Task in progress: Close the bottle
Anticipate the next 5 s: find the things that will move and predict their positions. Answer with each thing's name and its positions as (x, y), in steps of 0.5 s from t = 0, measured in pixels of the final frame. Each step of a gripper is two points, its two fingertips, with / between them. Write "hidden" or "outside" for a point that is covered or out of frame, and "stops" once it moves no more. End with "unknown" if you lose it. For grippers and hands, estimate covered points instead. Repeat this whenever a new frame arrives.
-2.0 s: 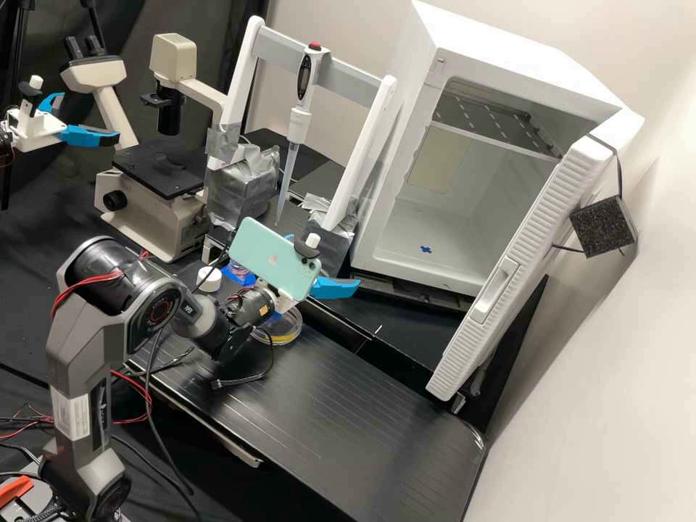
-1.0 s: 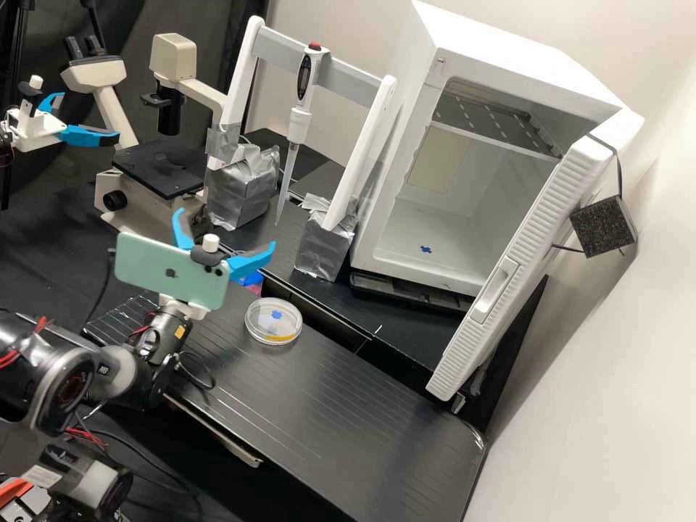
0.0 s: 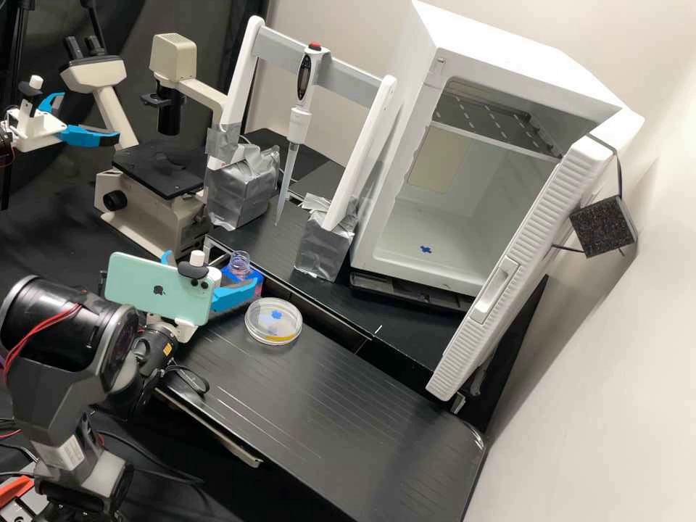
white bottle cap: (209, 279) (209, 279) (209, 279) (210, 278) (214, 268) (222, 253) (229, 237) (233, 241) (233, 248) stops
robot's right gripper: (226, 266)/(209, 260) (227, 268)/(210, 263) (227, 268)/(210, 263) (226, 268)/(210, 263) (227, 268)/(210, 263) (227, 265)/(211, 259) (244, 228)/(228, 222) (250, 230)/(234, 224) (251, 239)/(236, 233) (248, 242)/(232, 236) (250, 246)/(234, 241)

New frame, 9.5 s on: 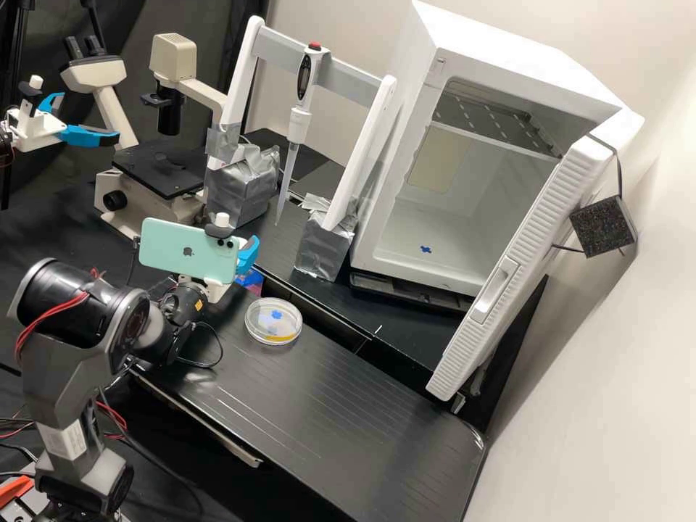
robot's right gripper: (252, 241)/(236, 237) (251, 249)/(235, 244) (252, 251)/(236, 246) (258, 249)/(243, 244) (290, 266)/(208, 240) (302, 266)/(217, 231) (308, 262)/(222, 223) (314, 263)/(233, 225) (323, 268)/(245, 230) (323, 274)/(246, 235) (320, 283)/(243, 242)

